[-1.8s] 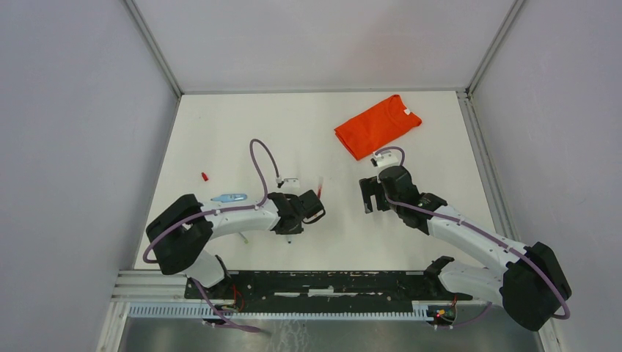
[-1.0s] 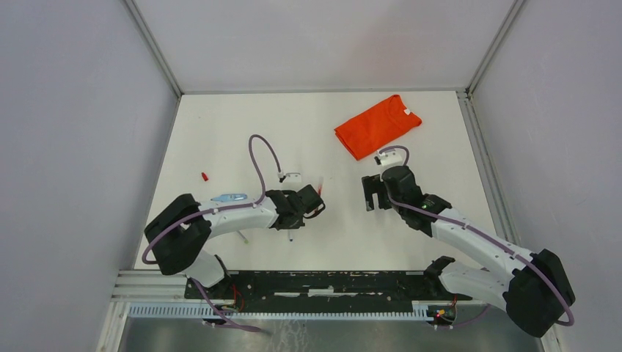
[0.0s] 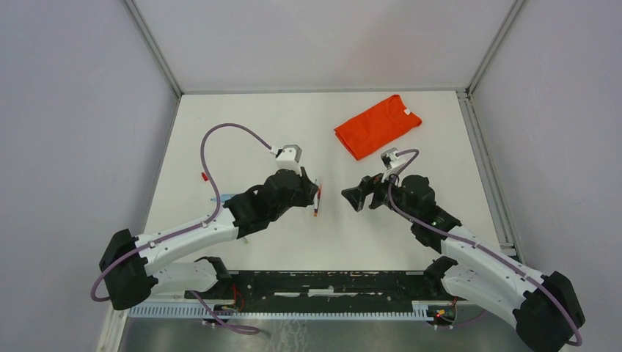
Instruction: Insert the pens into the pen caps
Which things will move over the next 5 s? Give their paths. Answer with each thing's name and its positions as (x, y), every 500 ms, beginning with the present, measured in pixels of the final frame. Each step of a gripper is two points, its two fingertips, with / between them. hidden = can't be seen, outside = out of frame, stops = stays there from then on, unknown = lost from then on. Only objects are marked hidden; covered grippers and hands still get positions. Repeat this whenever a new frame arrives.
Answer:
white pen with blue tip: (316, 193) (322, 189) (324, 188) (324, 187) (320, 183) (315, 179) (295, 171) (254, 160) (239, 161) stops
robot's left gripper: (316, 187)/(316, 187) (324, 182)/(324, 182) (326, 180)/(326, 180) (326, 180)/(326, 180) (322, 179)/(328, 179) (325, 178)/(325, 178) (294, 164)/(294, 164) (260, 155)/(260, 155) (241, 158)/(241, 158) stops
robot's right gripper: (343, 191)/(362, 181) (328, 195)/(339, 187) (326, 197)/(330, 193) (321, 199)/(323, 198) (321, 197)/(321, 197) (318, 190)/(318, 190) (319, 185)/(327, 181) (286, 179)/(299, 174) (286, 191)/(297, 186) (286, 193)/(292, 190) (291, 193)/(293, 192)

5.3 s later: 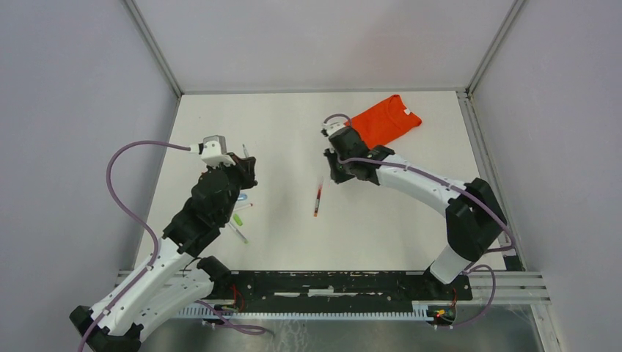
white pen with blue tip: (249, 159) (257, 157) (259, 157) (260, 157) (270, 156) (297, 152) (322, 143) (331, 151) (336, 165) stops
blue pen cap: hidden (362, 214) (362, 218) (363, 218) hidden hidden (366, 125) (360, 129) (353, 133) (349, 138) (345, 142)
robot's left gripper: (252, 157)/(252, 157) (261, 154)/(261, 154) (263, 154)/(263, 154) (265, 155)/(265, 155) (271, 154)/(271, 154) (303, 153)/(303, 153) (331, 136)/(331, 136) (346, 159)/(346, 159) stops
robot's right gripper: (332, 177)/(334, 175) (358, 211)/(360, 209) (359, 215)/(362, 213) (360, 216)/(363, 214) (358, 203)/(360, 202) (366, 169)/(369, 168) (366, 128)/(369, 127) (360, 118)/(362, 116) (355, 128)/(356, 126) (349, 133)/(350, 131) (346, 136)/(347, 134)

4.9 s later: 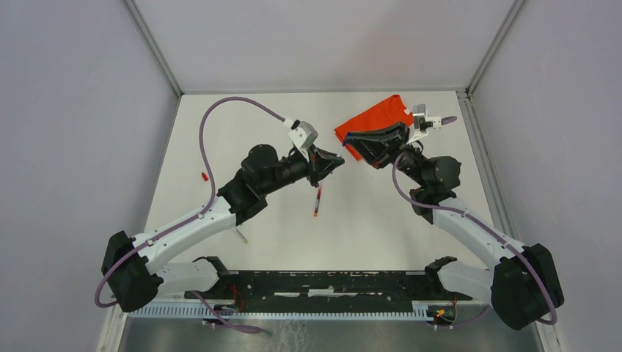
white pen with blue tip: (335, 164) (335, 164) (333, 164) (332, 161) (331, 159) (331, 160) (331, 161) (330, 163) (327, 173) (324, 183) (322, 185)
blue pen cap: (345, 142) (342, 145) (339, 146) (338, 145) (337, 143) (337, 145) (336, 145) (335, 148) (333, 158) (331, 168) (327, 171)
robot's left gripper: (343, 159)/(343, 159) (343, 159)/(343, 159) (340, 159)/(340, 159) (338, 158)/(338, 158) (338, 157)/(338, 157) (338, 158)/(338, 158) (338, 158)/(338, 158) (337, 160)/(337, 160) (334, 161)/(334, 161) (330, 177)/(330, 177) (327, 180)/(327, 180)
robot's right gripper: (347, 136)/(347, 134) (343, 138)/(344, 136) (339, 143)/(340, 141) (336, 149)/(339, 144) (338, 138)/(348, 123) (331, 133)/(339, 123) (331, 133)/(333, 130) (330, 137)/(330, 136) (329, 143)/(329, 142) (327, 162)/(327, 162) (324, 161)/(324, 161)

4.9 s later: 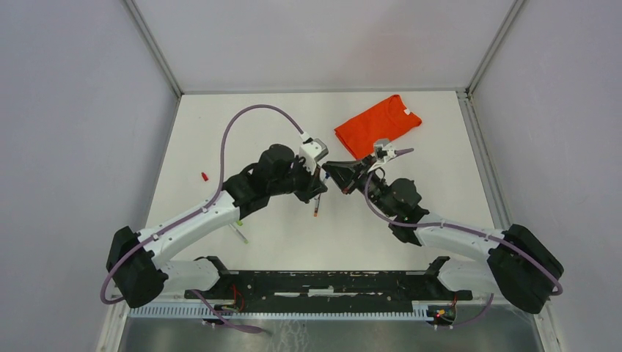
white pen with blue tip: (322, 188) (327, 165) (327, 167) (327, 169) (327, 166) (327, 166) (327, 164) (319, 151) (310, 175) (304, 199) (308, 201)
blue pen cap: (327, 174) (328, 151) (330, 154) (330, 156) (329, 153) (329, 152) (329, 152) (321, 137) (313, 161) hidden hidden
robot's left gripper: (326, 184)/(326, 184) (333, 159)/(333, 159) (336, 165)/(336, 165) (335, 168)/(335, 168) (332, 162)/(332, 162) (334, 160)/(334, 160) (333, 161)/(333, 161) (325, 148)/(325, 148) (310, 171)/(310, 171) (304, 203)/(304, 203) (310, 200)/(311, 201)
robot's right gripper: (323, 166)/(323, 166) (323, 137)/(323, 136) (322, 144)/(323, 144) (322, 147)/(322, 147) (324, 141)/(324, 141) (324, 140)/(324, 140) (325, 140)/(325, 139) (329, 153)/(341, 140) (341, 186)/(356, 177) (343, 195)/(360, 187) (345, 196)/(362, 188)

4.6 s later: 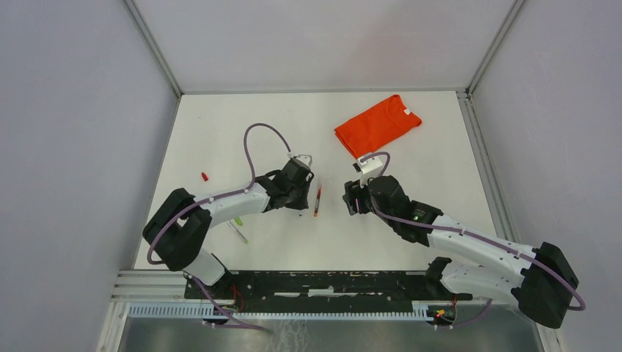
red pen cap: (204, 176) (204, 176) (204, 176) (204, 176) (204, 176) (204, 176) hidden (204, 176) (206, 176) (223, 172) (240, 169)
robot's left gripper: (305, 203)/(305, 203) (309, 200)/(312, 200) (304, 195)/(311, 196) (275, 186)/(284, 186) (248, 194)/(257, 190) (224, 194)/(234, 186) (200, 179)/(209, 170) (196, 174)/(205, 167) (198, 177)/(205, 172) (200, 177)/(204, 174) (206, 175)/(207, 174)

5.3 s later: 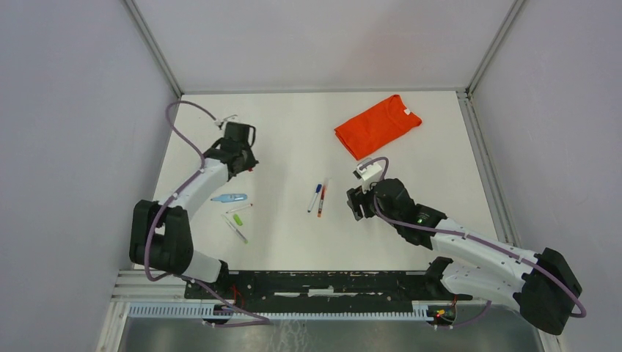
red pen cap: (252, 167) (288, 201) (290, 209) stops
white pen with red tip: (239, 208) hidden hidden hidden (239, 208) (239, 208) (239, 208) (239, 208) (250, 203) (283, 188) (312, 175)
robot's left gripper: (247, 163)/(248, 163) (290, 197)/(292, 197) (287, 206)/(293, 206) (275, 181)/(285, 180) (218, 158)/(228, 153) (211, 165)/(221, 160) (210, 165)/(221, 160) (210, 166)/(221, 160) (211, 166)/(222, 160) (224, 160)/(240, 153) (267, 157)/(281, 152)
robot's right gripper: (348, 201)/(365, 190) (352, 198)/(369, 188) (352, 199)/(369, 189) (341, 198)/(356, 184) (277, 199)/(279, 178) (252, 210)/(249, 192) (248, 211)/(247, 198) (247, 208)/(247, 204) (257, 209)/(256, 208) (280, 188)/(280, 187) (317, 177)/(318, 177)

